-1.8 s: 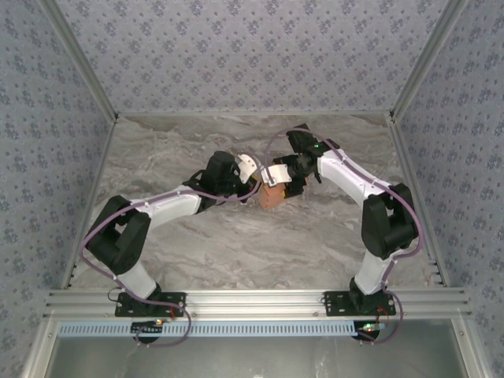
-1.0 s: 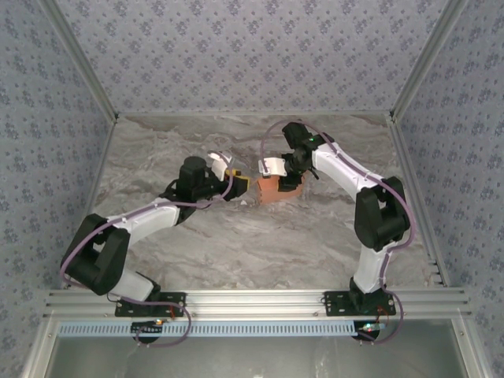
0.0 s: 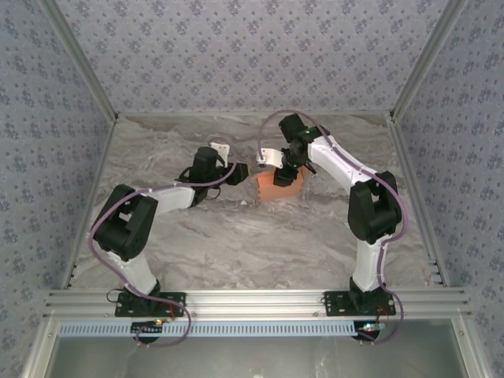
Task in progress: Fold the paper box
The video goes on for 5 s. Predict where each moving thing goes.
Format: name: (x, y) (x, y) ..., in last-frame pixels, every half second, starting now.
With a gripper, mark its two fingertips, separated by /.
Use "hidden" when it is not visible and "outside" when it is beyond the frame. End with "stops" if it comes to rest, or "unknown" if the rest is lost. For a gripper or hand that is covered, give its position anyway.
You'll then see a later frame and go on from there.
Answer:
robot's left gripper: (239, 168)/(248, 168) (249, 175)/(257, 175) (248, 176)/(257, 176) (249, 177)/(258, 176) (249, 181)/(258, 180) (241, 178)/(251, 178) (249, 172)/(258, 173) (253, 180)/(259, 181) stops
robot's right gripper: (275, 182)/(276, 170) (275, 182)/(276, 170) (275, 182)/(276, 170) (275, 182)/(276, 169) (275, 182)/(276, 170) (274, 181)/(275, 169) (274, 182)/(275, 169) (273, 181)/(274, 169) (272, 185)/(273, 168) (274, 182)/(277, 161) (302, 166)/(317, 160)

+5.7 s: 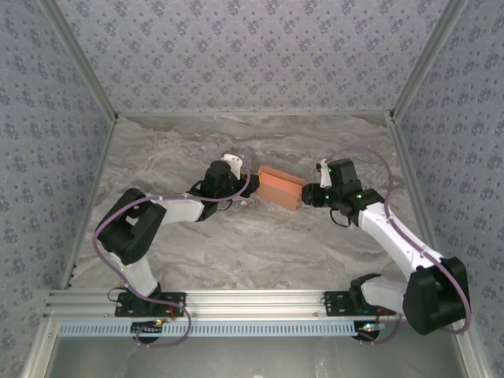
robot's right gripper: (304, 193)/(313, 193) (300, 185)/(308, 185) (301, 185)/(306, 185) (303, 182)/(307, 182) (302, 185)/(310, 185) (304, 185)/(307, 185) stops

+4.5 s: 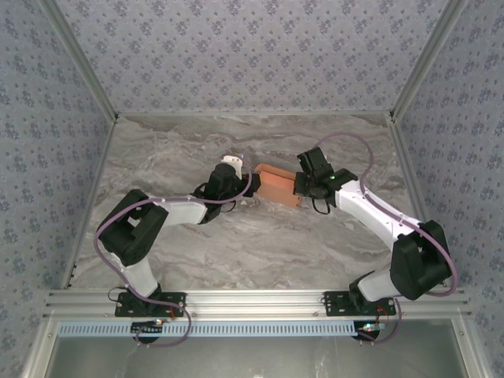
robot's right gripper: (303, 185)/(304, 185) (302, 185)/(303, 186) (301, 180)/(302, 180) (300, 182)/(301, 182) (300, 181)/(301, 182) (299, 180)/(300, 180) (299, 180)/(300, 181) (297, 184)/(300, 185) (292, 182)/(306, 184) (279, 193)/(294, 172) (278, 193)/(284, 174)

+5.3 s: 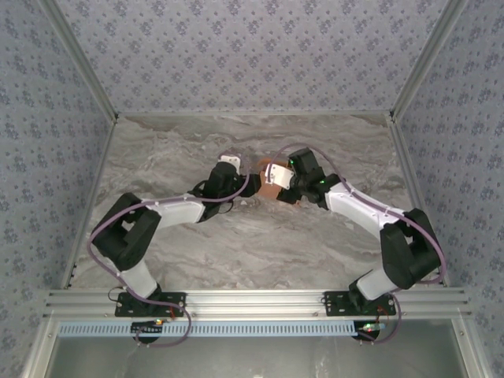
robot's left gripper: (245, 178)/(258, 178) (226, 152)/(244, 152) (248, 154)/(256, 161) (258, 159)/(264, 166) (261, 164)/(261, 164) (258, 165)/(258, 165) (257, 173)/(257, 173) (257, 171)/(257, 171) (257, 171)/(257, 171) (259, 174)/(259, 174) (260, 176)/(260, 176)
robot's right gripper: (280, 191)/(287, 170) (282, 187)/(291, 162) (308, 169)/(320, 167) (305, 178)/(313, 179) (302, 179)/(305, 179) (300, 177)/(302, 177) (291, 172)/(305, 171) (289, 188)/(301, 162) (284, 193)/(282, 165) stops

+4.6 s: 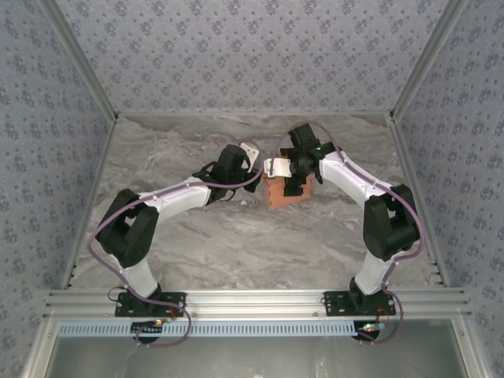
robot's left gripper: (259, 174)/(259, 174) (261, 176)/(261, 176) (262, 175)/(262, 175) (264, 177)/(264, 177) (267, 179)/(267, 179) (260, 175)/(268, 181) (239, 171)/(250, 176) (239, 173)/(250, 179) (236, 173)/(247, 177) (244, 178)/(257, 185) (255, 174)/(265, 180)
robot's right gripper: (284, 189)/(282, 162) (284, 191)/(280, 163) (286, 188)/(280, 161) (287, 187)/(280, 160) (288, 187)/(281, 167) (283, 182)/(281, 170) (280, 189)/(279, 174) (285, 196)/(283, 181) (280, 196)/(280, 177) (294, 169)/(317, 152) (311, 177)/(324, 177)

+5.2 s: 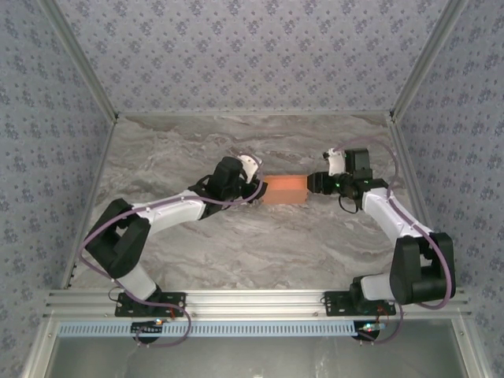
orange paper box: (284, 189) (283, 189) (282, 188) (281, 188) (279, 187) (278, 187) (277, 189) (277, 190) (276, 191) (274, 191) (271, 190)
robot's left gripper: (256, 177)/(265, 183) (260, 177)/(263, 180) (260, 177)/(260, 177) (259, 176)/(259, 176) (258, 174)/(258, 174) (257, 174)/(257, 174) (257, 175)/(257, 175) (255, 177)/(255, 177) (254, 181)/(254, 181) (248, 179)/(250, 179) (244, 178)/(253, 179)
robot's right gripper: (307, 181)/(318, 180) (306, 181)/(310, 180) (306, 180)/(306, 179) (304, 178)/(305, 178) (302, 178)/(302, 178) (301, 179)/(301, 179) (301, 180)/(301, 180) (299, 181)/(299, 181) (298, 182)/(299, 182) (294, 177)/(294, 177) (290, 177)/(291, 177)

